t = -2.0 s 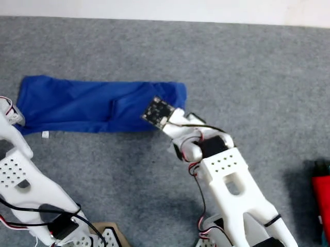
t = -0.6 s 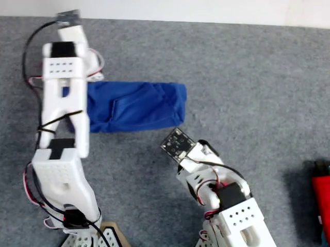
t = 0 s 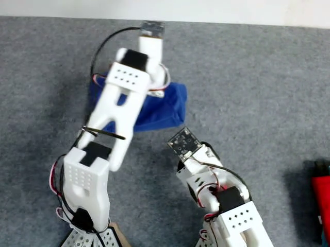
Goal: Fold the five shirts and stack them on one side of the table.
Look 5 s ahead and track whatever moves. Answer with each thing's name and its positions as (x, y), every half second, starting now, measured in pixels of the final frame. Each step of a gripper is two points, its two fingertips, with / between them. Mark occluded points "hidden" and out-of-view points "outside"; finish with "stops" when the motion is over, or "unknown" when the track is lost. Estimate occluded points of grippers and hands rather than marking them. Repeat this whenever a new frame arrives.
blue shirt: (137, 104) (143, 104) (142, 104) (141, 103) (141, 103) (141, 103) (141, 103) (143, 104) (145, 104) (144, 104) (142, 105)
left gripper: (145, 100)/(150, 101) (166, 107)/(171, 108) (152, 102)/(191, 103) (88, 84)/(135, 72) (87, 105)/(119, 89) (90, 105)/(120, 89) stops
right gripper: (180, 163)/(203, 143) (183, 159)/(210, 144) (183, 157)/(211, 143) (180, 142)/(211, 131) (156, 113)/(184, 102) (161, 109)/(183, 99) (168, 110)/(182, 103) (177, 111)/(183, 108) (179, 108)/(188, 104) (171, 102)/(185, 98) (168, 103)/(178, 100)

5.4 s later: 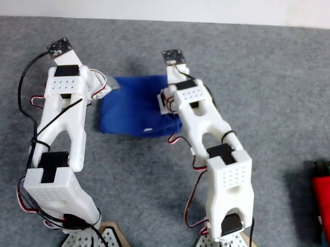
blue shirt: (141, 105) (183, 94) (301, 92) (319, 138) hidden (329, 190) (328, 195) (328, 198) stops
left gripper: (91, 104)/(120, 87) (91, 104)/(119, 88) (92, 107)/(119, 90) (92, 108)/(119, 92) (92, 108)/(119, 92) (93, 109)/(119, 93) (93, 110)/(120, 94) (84, 104)/(102, 95) (74, 103)/(82, 99) (71, 116)/(75, 113) (87, 154)/(91, 152)
right gripper: (166, 103)/(172, 101) (209, 78)/(214, 77) (309, 71)/(315, 73) outside outside outside outside outside outside (221, 137)/(227, 135) (203, 166)/(209, 164)

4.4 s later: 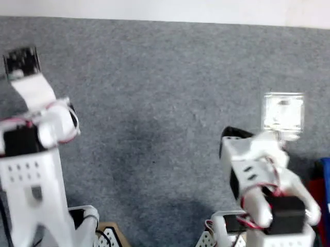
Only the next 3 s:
left gripper: (67, 107)/(72, 104) (85, 151)/(90, 149) (94, 167)/(98, 165) (95, 176)/(100, 174) stops
right gripper: (225, 131)/(232, 129) (204, 161)/(209, 159) (200, 185)/(205, 183) stops

